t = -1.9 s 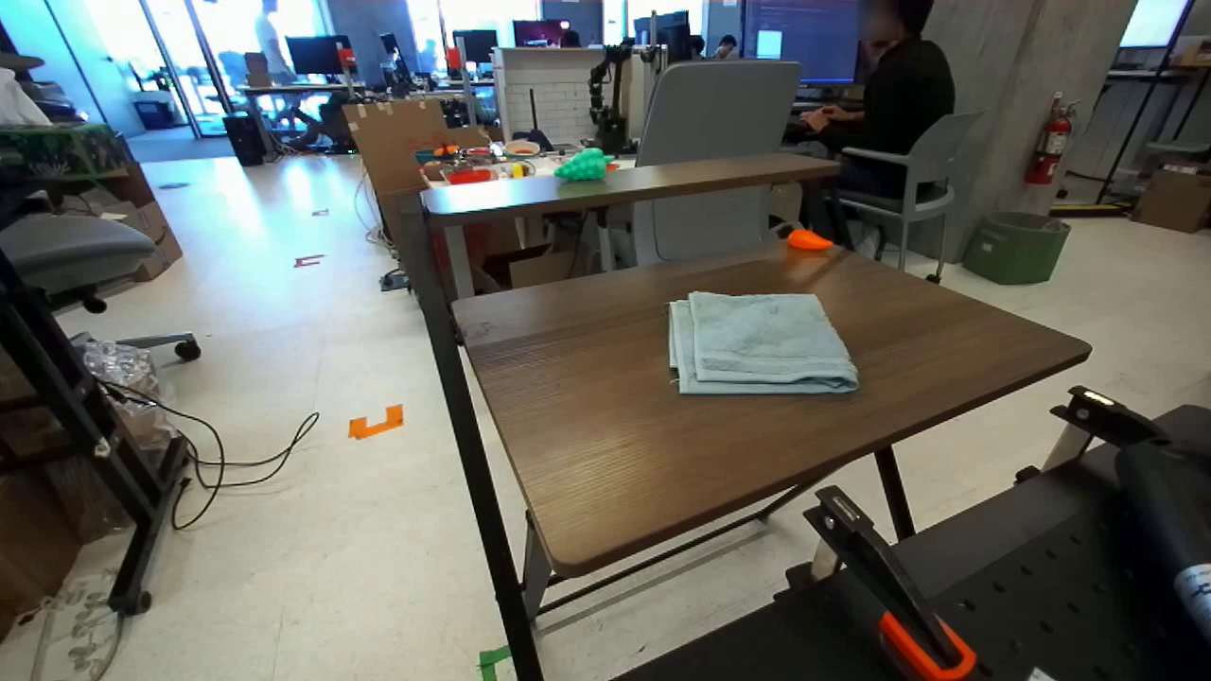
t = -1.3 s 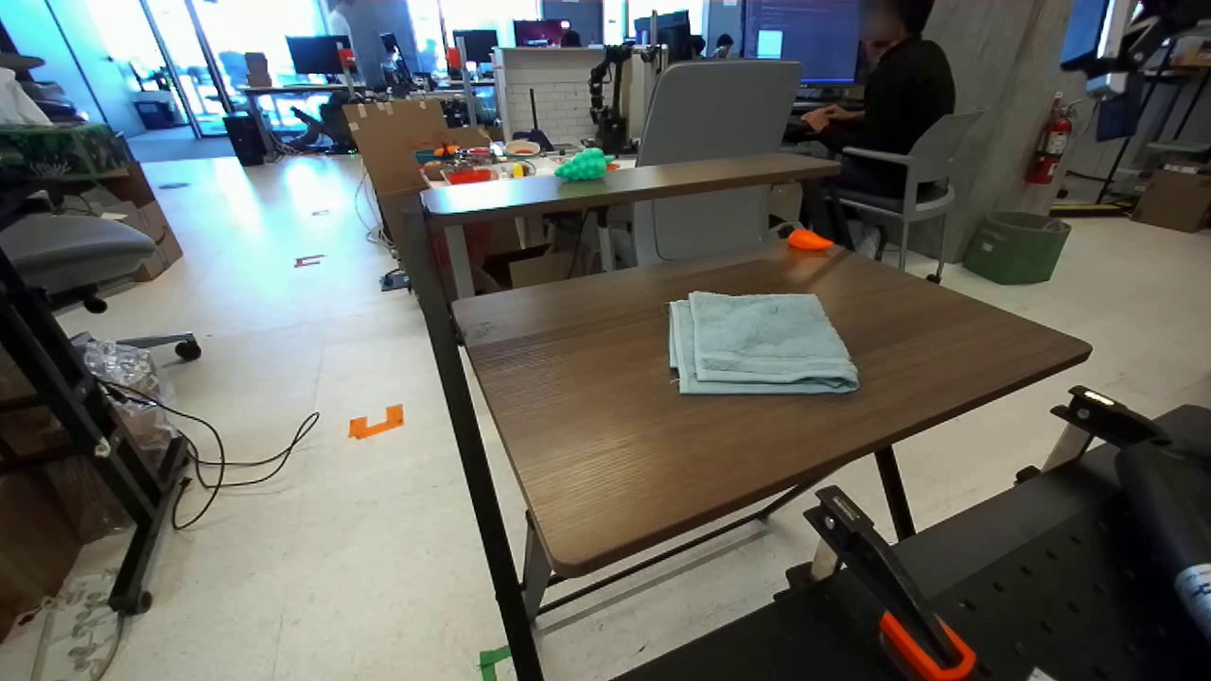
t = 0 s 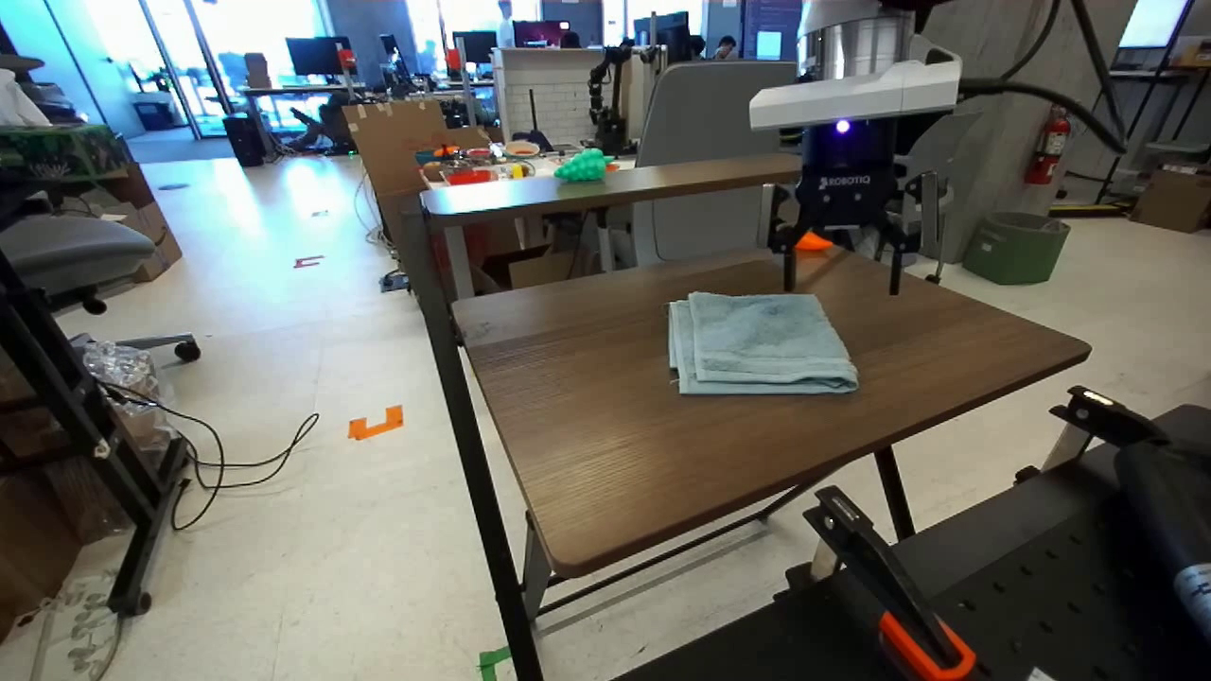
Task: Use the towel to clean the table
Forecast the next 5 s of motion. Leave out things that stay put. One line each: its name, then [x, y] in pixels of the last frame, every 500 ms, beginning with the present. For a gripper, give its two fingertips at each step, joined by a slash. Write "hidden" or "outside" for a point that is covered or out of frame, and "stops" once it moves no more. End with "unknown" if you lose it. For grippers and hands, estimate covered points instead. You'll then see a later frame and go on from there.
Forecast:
light blue folded towel: [759, 344] [759, 344] [749, 352] [741, 362] [740, 362] [740, 361] [748, 364] [753, 364] [754, 348] [740, 328] [681, 383]
gripper: [892, 291]/[796, 290] [880, 282]/[793, 277] [847, 346]/[773, 337] [832, 368]/[756, 361] [834, 326]/[756, 308] [773, 320]/[698, 280] [787, 392]/[715, 356] [797, 394]/[726, 366] [784, 368]/[724, 334] [771, 341]/[724, 310] [715, 414]/[651, 382]

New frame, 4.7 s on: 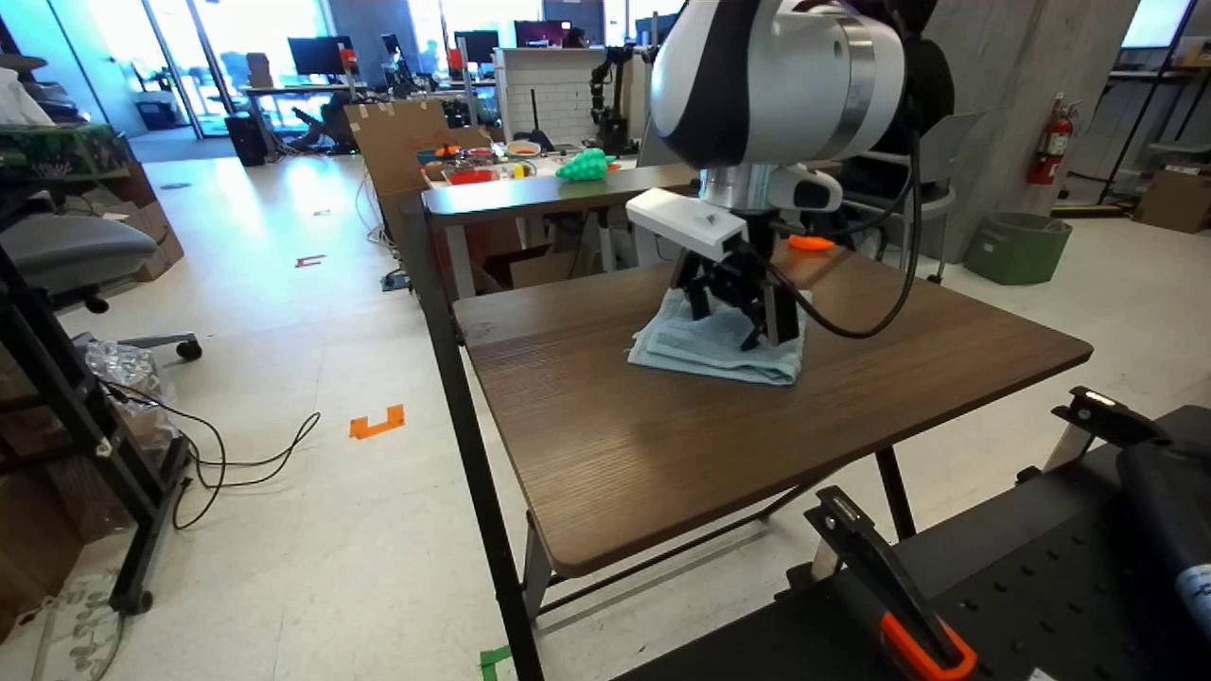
light blue folded towel: [723, 337] [648, 417] [628, 399] [692, 341] [731, 321] [716, 337] [682, 366] [653, 389] [649, 388] [652, 384] [682, 342]
gripper: [749, 365]/[698, 334] [689, 466]/[610, 432] [670, 440]/[599, 402] [719, 350]/[666, 315] [819, 305]/[769, 274] [846, 341]/[788, 310] [813, 420]/[735, 392] [805, 390]/[719, 361] [744, 344]/[668, 306] [720, 403]/[655, 364] [740, 389]/[692, 352]

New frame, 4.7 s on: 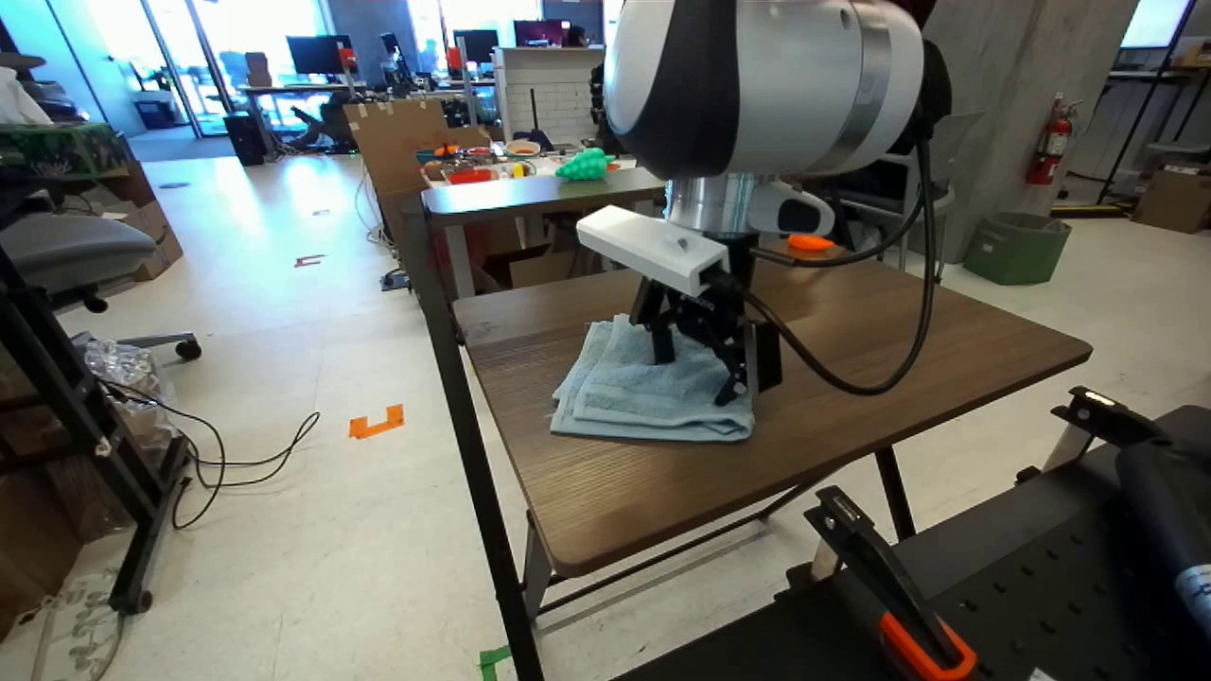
light blue folded towel: [655, 380] [693, 326] [702, 306] [650, 362] [652, 392] [621, 358] [607, 334] [599, 315] [693, 293] [743, 299] [764, 347]
gripper: [725, 413]/[664, 374] [746, 367]/[706, 330] [737, 350]/[708, 316] [705, 400]/[655, 364] [729, 440]/[659, 406] [681, 399]/[632, 366] [596, 396]/[557, 361] [601, 361]/[569, 327] [744, 330]/[714, 303] [793, 331]/[756, 307] [821, 379]/[754, 360]

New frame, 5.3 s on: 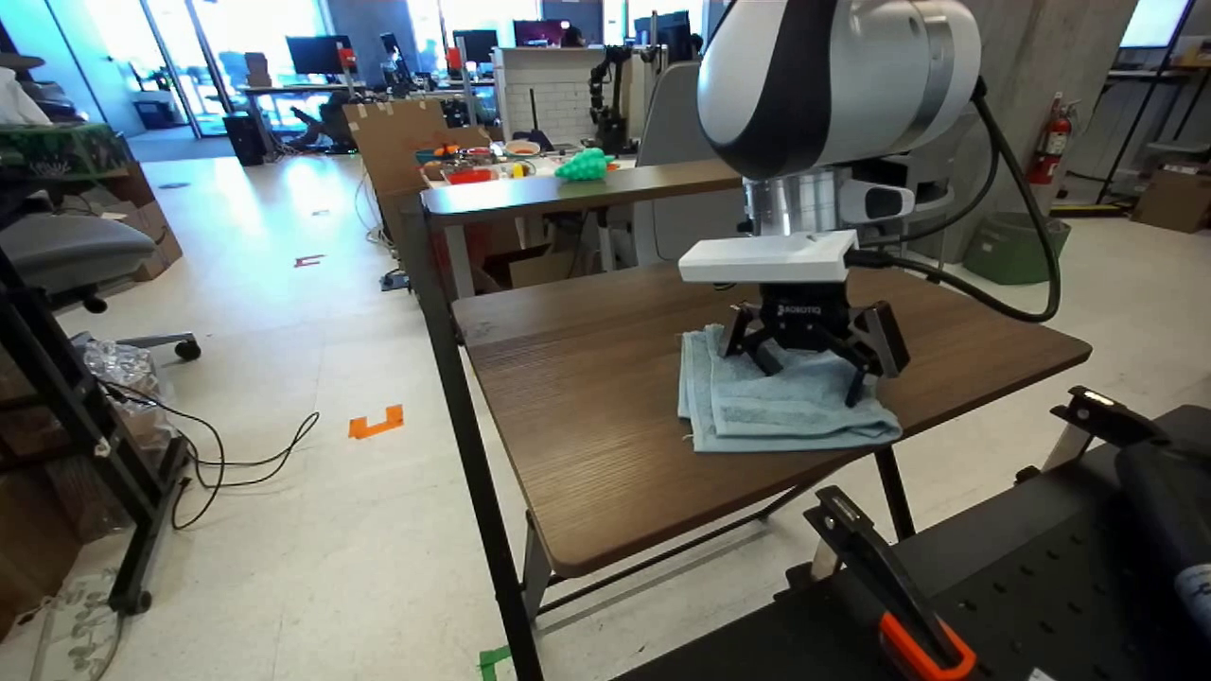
light blue folded towel: [780, 390] [804, 342] [834, 314] [834, 341] [843, 332] [857, 312] [870, 292] [808, 282] [806, 271] [759, 308] [690, 361]
gripper: [857, 413]/[771, 400] [868, 370]/[803, 353] [888, 340]/[840, 323] [895, 367]/[825, 354] [955, 356]/[889, 343] [1020, 330]/[971, 318] [936, 315]/[896, 302] [845, 311]/[805, 293] [856, 298]/[812, 280] [821, 309]/[766, 293] [756, 358]/[684, 348]

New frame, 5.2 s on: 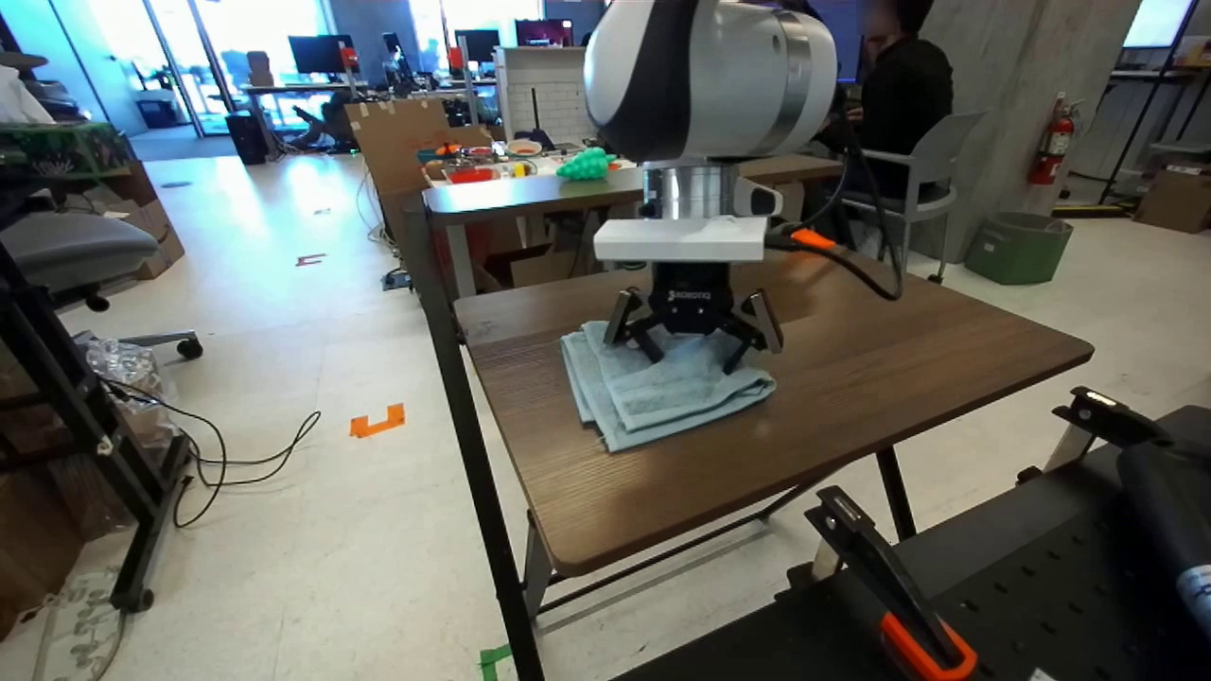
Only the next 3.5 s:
light blue folded towel: [662, 382] [611, 376] [560, 369] [670, 309] [698, 291] [551, 332] [618, 334] [701, 333]
gripper: [736, 388]/[656, 383] [610, 447]/[527, 430] [623, 383]/[571, 359] [728, 334]/[687, 313] [745, 324]/[706, 302] [604, 369]/[562, 338] [636, 368]/[590, 340] [811, 327]/[747, 308]

